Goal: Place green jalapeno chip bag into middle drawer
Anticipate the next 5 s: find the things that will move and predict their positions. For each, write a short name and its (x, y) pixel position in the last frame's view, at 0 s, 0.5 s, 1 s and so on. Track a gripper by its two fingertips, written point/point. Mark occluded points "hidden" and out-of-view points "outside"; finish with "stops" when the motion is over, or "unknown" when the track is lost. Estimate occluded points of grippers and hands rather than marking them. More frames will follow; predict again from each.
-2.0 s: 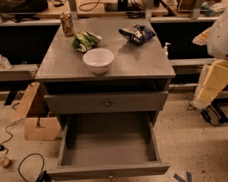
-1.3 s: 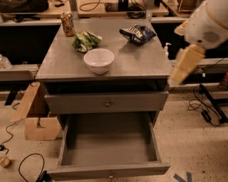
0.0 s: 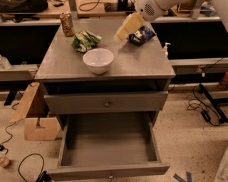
green jalapeno chip bag: (85, 41) (85, 41) (85, 41) (85, 41) (85, 41) (85, 41) (85, 41) (84, 40) (83, 39) (82, 39) (79, 34)
robot gripper with yellow fingers: (117, 39)/(130, 15) (106, 43)/(121, 18) (95, 46)/(111, 22) (85, 48)/(102, 25) (78, 48)/(94, 28) (75, 48)/(87, 29) (77, 50)/(84, 32) (83, 48)/(82, 35) (85, 47)/(82, 38) (85, 46)/(82, 39) (83, 40)/(80, 34)

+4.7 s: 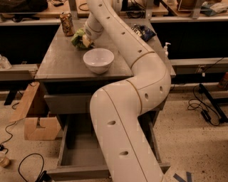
green jalapeno chip bag: (82, 39) (78, 32) (75, 22) (77, 13) (95, 27) (112, 60) (119, 75) (120, 83) (120, 93) (124, 121) (126, 131)
robot gripper with yellow fingers: (85, 45)/(82, 39) (82, 38)/(79, 31) (80, 29)/(77, 22) (84, 21)/(82, 13) (104, 36)/(102, 28) (122, 67)/(121, 59) (129, 81)/(128, 73) (130, 88)/(129, 81) (131, 98)/(130, 91) (134, 127)/(133, 119) (135, 137)/(134, 130)

